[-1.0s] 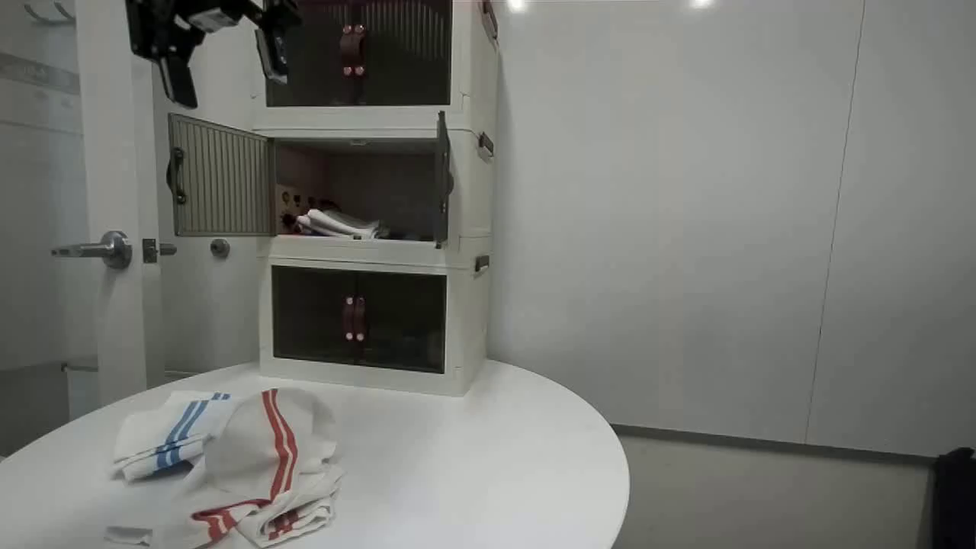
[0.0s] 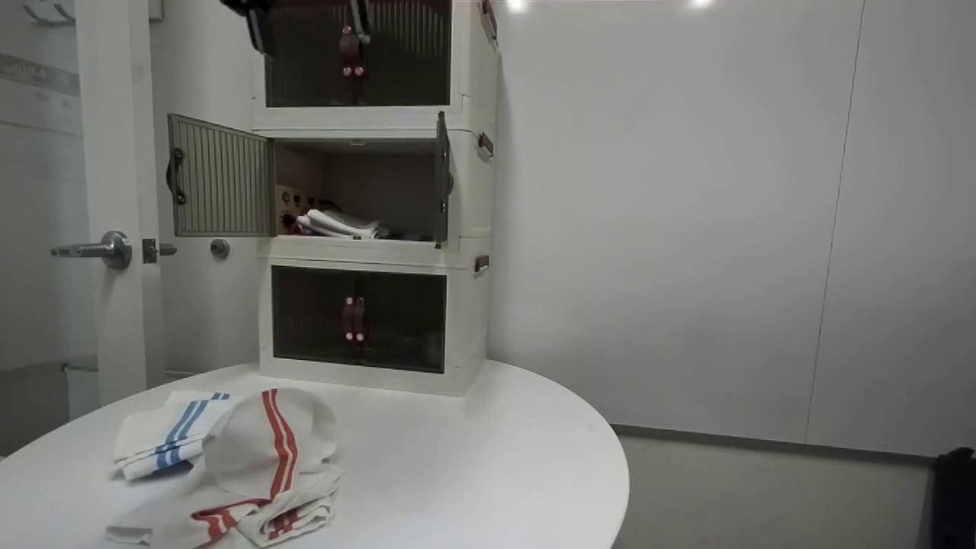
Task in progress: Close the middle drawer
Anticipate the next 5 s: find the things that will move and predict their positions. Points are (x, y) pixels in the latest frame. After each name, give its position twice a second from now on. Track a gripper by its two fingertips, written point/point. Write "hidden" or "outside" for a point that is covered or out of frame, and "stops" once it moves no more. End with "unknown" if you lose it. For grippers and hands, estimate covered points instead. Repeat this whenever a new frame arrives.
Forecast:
smoky translucent cabinet door: (442, 183) (442, 183) (442, 183) (442, 183) (442, 183) (436, 183) (419, 185) (405, 186) (400, 186) stops
gripper: (360, 41)/(274, 59) (429, 35)/(358, 50) (451, 72)/(393, 85) (468, 116)/(414, 123) (470, 139)/(416, 143) (444, 148)/(390, 149) (427, 150)/(375, 150) (399, 155)/(345, 152) (385, 148)/(333, 148) (385, 142)/(335, 143) (389, 152)/(339, 152)

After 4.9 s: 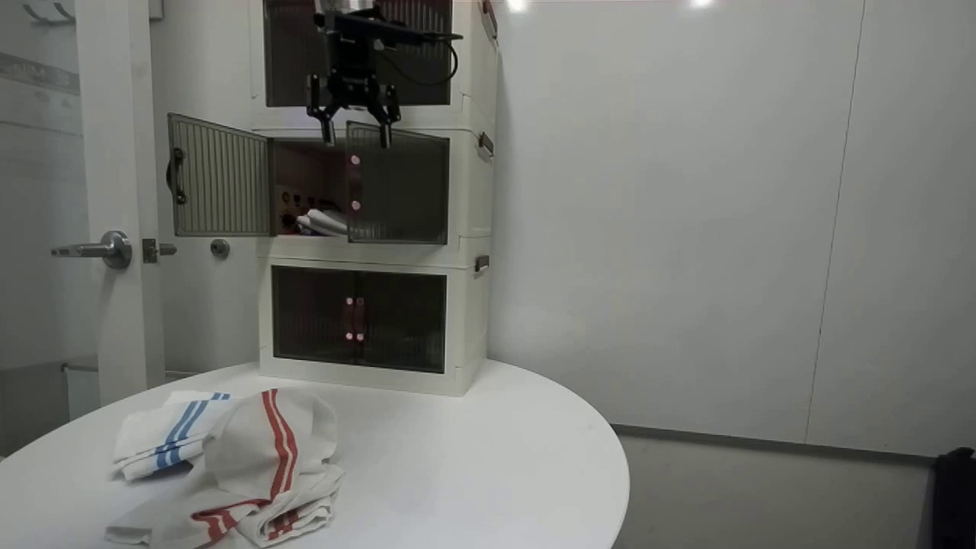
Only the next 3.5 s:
gripper: (386, 149)/(336, 149) (406, 155)/(359, 158) (417, 160)/(371, 167) (420, 158)/(375, 165) (427, 162)/(383, 170) (432, 163)/(387, 171) (418, 159)/(362, 168) (318, 156)/(246, 159)

